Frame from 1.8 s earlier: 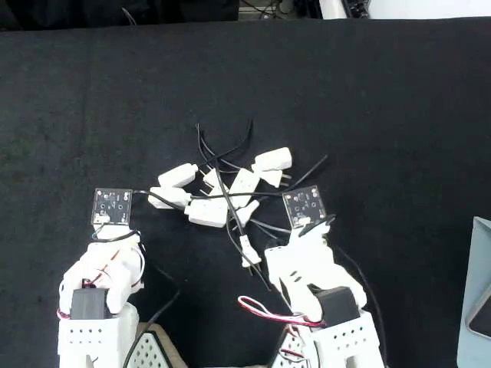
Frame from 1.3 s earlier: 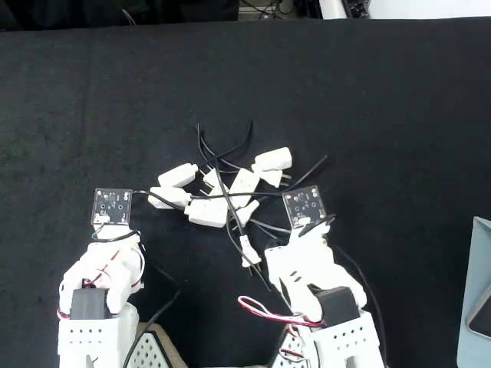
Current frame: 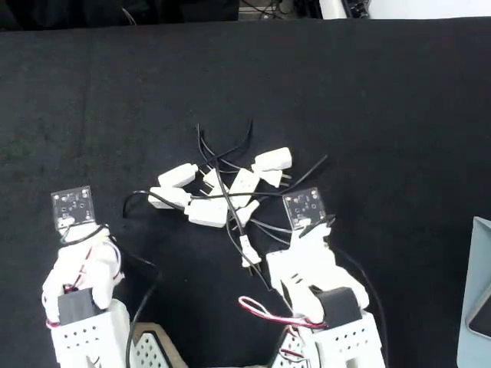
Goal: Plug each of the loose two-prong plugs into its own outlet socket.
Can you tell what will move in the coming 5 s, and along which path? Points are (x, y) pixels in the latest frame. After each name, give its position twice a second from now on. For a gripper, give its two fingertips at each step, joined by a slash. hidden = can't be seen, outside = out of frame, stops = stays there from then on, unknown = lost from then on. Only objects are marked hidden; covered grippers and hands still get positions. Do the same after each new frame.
white two-prong plug: (249, 253) (249, 253) (249, 253) (250, 253) (252, 255) (266, 241) (279, 244) (291, 246) stops
right gripper: (275, 242)/(281, 241) (280, 215)/(289, 215) (264, 225)/(280, 220) (244, 244)/(264, 236) (246, 250)/(258, 245) (260, 238)/(271, 234) (272, 241)/(283, 237) (284, 243)/(295, 239) (281, 238)/(303, 232) (284, 245)/(305, 239) (282, 247)/(304, 241)

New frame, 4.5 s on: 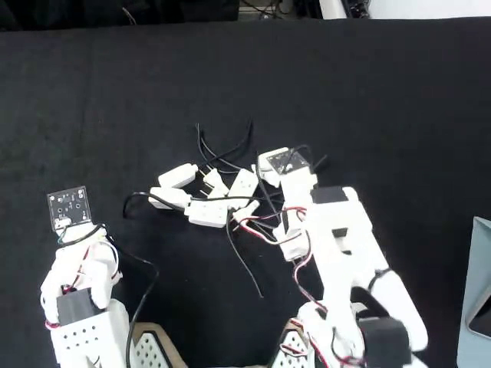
white two-prong plug: (293, 248) (292, 249) (288, 251) (283, 257) (280, 258) (278, 259) (276, 250) (274, 228) (273, 205) (279, 186) (291, 177)
left gripper: (92, 239)/(87, 240) (92, 239)/(87, 240) (92, 239)/(87, 240) (92, 239)/(87, 240) (92, 239)/(87, 240) (92, 239)/(87, 240) (93, 236)/(87, 237) (96, 227)/(85, 228) (99, 218)/(84, 220) (124, 208)/(101, 204) (165, 209)/(143, 190)
right gripper: (284, 245)/(305, 239) (282, 247)/(304, 241) (277, 252)/(296, 244) (275, 255)/(289, 250) (273, 256)/(287, 251) (271, 256)/(284, 252) (269, 249)/(282, 244) (268, 228)/(281, 224) (266, 208)/(280, 204) (271, 186)/(286, 187) (283, 176)/(297, 181)

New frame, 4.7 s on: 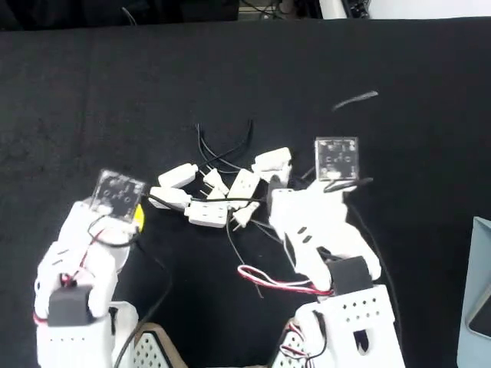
white two-prong plug: (284, 179) (296, 176) (296, 177) (295, 178) (294, 179) (292, 180) (269, 188) stops
white outlet socket: (207, 212) (207, 212) (207, 214) (199, 219) (190, 224) (182, 228) (184, 238) (184, 238) (184, 235) (180, 229) (176, 223)
white two-prong plug: (214, 179) (214, 179) hidden hidden hidden (215, 169) stops
left gripper: (140, 205)/(113, 195) (182, 212)/(163, 186) (212, 225)/(189, 195) (203, 228)/(179, 201) (194, 231)/(168, 206) (185, 234)/(157, 212) (171, 235)/(141, 214) (183, 234)/(155, 211) (178, 222)/(149, 203) (180, 224)/(153, 207) (182, 226)/(158, 210)
right gripper: (275, 178)/(290, 181) (288, 176)/(302, 181) (288, 177)/(302, 182) (286, 178)/(300, 183) (285, 179)/(299, 185) (284, 180)/(298, 186) (261, 187)/(275, 191) stops

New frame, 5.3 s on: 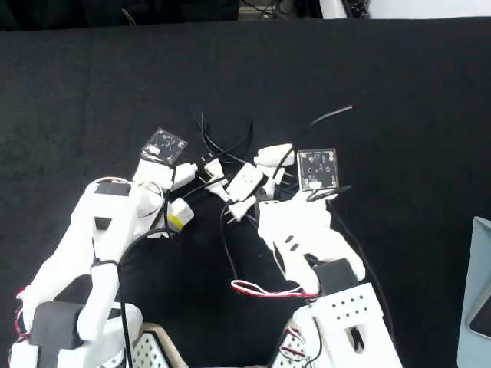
white two-prong plug: (269, 189) (269, 189) (269, 189) (269, 189) (275, 188) (275, 188) (240, 201) (210, 203) (201, 199) (198, 204) (196, 225)
white outlet socket: (174, 219) (177, 226) (177, 227) (181, 229) (196, 232) stops
left gripper: (183, 228)/(160, 212) (197, 237)/(171, 212) (196, 229)/(173, 210) (196, 235)/(176, 216) (214, 244)/(189, 218) (189, 224)/(162, 207) (152, 222)/(107, 215) (145, 222)/(94, 218) (144, 217)/(92, 216) (153, 206)/(101, 206) (182, 194)/(129, 189)
right gripper: (261, 189)/(275, 192) (261, 189)/(275, 192) (261, 189)/(275, 192) (261, 189)/(275, 192) (268, 187)/(282, 191) (268, 187)/(282, 191) (232, 202)/(247, 200) (203, 205)/(217, 200) (193, 202)/(208, 196) (189, 208)/(203, 200) (181, 229)/(196, 217)

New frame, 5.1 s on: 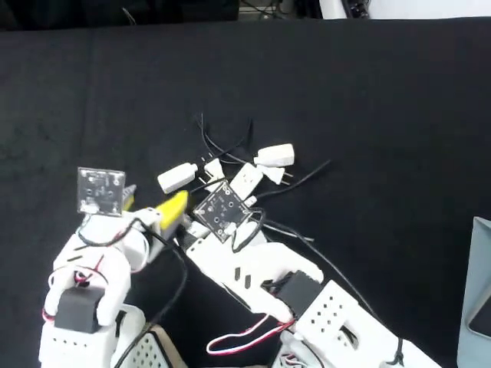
white two-prong plug: (196, 229) (196, 218) (208, 211) hidden hidden hidden hidden (249, 102) (286, 85) (292, 69) (286, 63)
white outlet socket: (194, 232) (194, 232) (195, 228) (195, 228) (195, 228) (193, 227) (210, 171) (235, 112) (271, 94) (277, 81) (276, 79)
left gripper: (187, 192)/(135, 186) (180, 195)/(127, 189) (132, 185)/(83, 200) stops
right gripper: (180, 233)/(194, 220) (187, 223)/(203, 212) (200, 214)/(214, 205) (202, 218)/(215, 209) (203, 222)/(216, 212) (201, 218)/(214, 209) (218, 163)/(231, 156) (243, 105)/(257, 101) (279, 87)/(293, 86) (286, 74)/(302, 74) (295, 83)/(318, 82)

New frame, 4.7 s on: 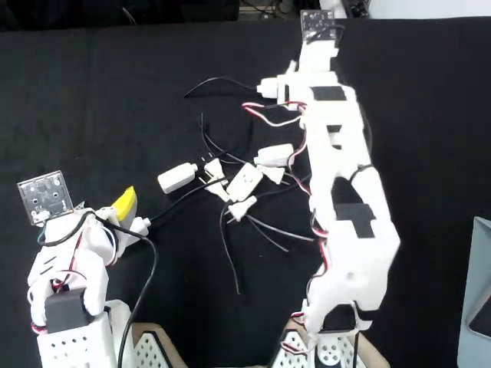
white two-prong plug: (291, 70) (283, 59) hidden hidden hidden (283, 59) stops
white outlet socket: (277, 87) (275, 74) stops
white outlet socket: (244, 182) (244, 182) (244, 182) (244, 182) (244, 182) (244, 182) (242, 182) (235, 181) (227, 178) (224, 177) (223, 177)
white two-prong plug: (241, 209) (241, 209) (241, 209) (241, 209) (241, 209) (241, 209) (240, 209) (236, 209) (231, 211) (234, 218) (239, 229)
right gripper: (285, 77)/(305, 77) (302, 87)/(327, 86) (272, 120)/(298, 113) (258, 141)/(285, 136) (245, 162)/(271, 159) (234, 180)/(260, 179) (232, 182)/(257, 183) (226, 179)/(251, 181) (219, 178)/(243, 181) (217, 183)/(240, 180) (219, 205)/(242, 194)

